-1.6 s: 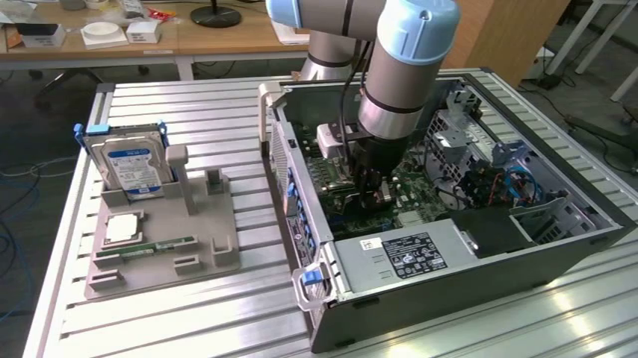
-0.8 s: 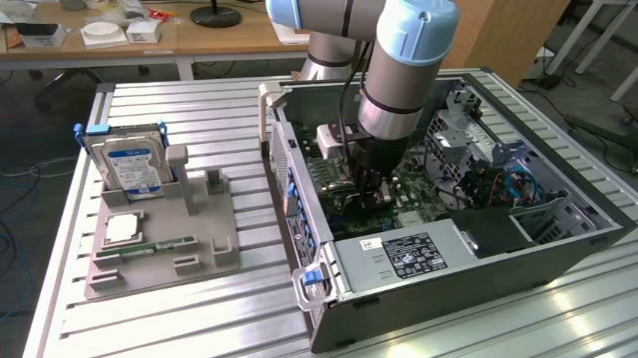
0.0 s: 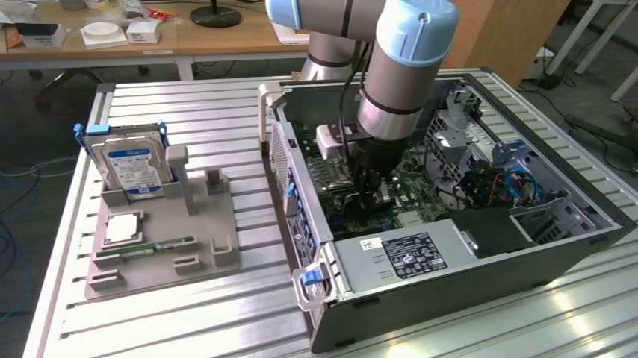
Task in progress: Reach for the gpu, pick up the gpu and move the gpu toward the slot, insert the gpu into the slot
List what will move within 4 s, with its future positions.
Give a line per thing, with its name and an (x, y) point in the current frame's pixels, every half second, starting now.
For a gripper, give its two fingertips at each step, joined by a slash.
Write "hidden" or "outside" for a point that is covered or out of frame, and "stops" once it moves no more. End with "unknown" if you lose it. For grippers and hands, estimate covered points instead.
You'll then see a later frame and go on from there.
gripper: (356, 204)/(360, 212) (356, 201)/(361, 212) (359, 195)/(363, 206) (361, 191)/(366, 202) (362, 188)/(367, 199) (364, 185)/(369, 196) (365, 188)/(368, 193) stops

